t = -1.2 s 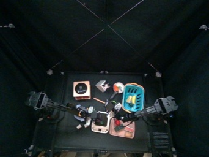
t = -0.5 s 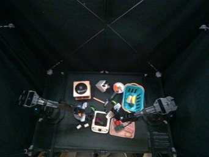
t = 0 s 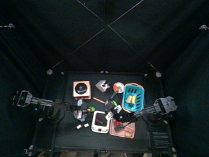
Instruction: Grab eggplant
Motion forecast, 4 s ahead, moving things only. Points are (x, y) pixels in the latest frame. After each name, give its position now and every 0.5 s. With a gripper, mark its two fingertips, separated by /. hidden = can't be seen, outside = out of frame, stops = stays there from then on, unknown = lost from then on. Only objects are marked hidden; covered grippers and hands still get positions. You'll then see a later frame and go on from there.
robot's left gripper: (91, 107)/(90, 114) (86, 106)/(85, 112) (83, 106)/(83, 113) stops
robot's right gripper: (105, 112)/(110, 107) (102, 115)/(107, 109) (98, 118)/(102, 112) (97, 123)/(101, 116) (97, 123)/(101, 117) (97, 124)/(101, 117) (97, 124)/(101, 118) stops

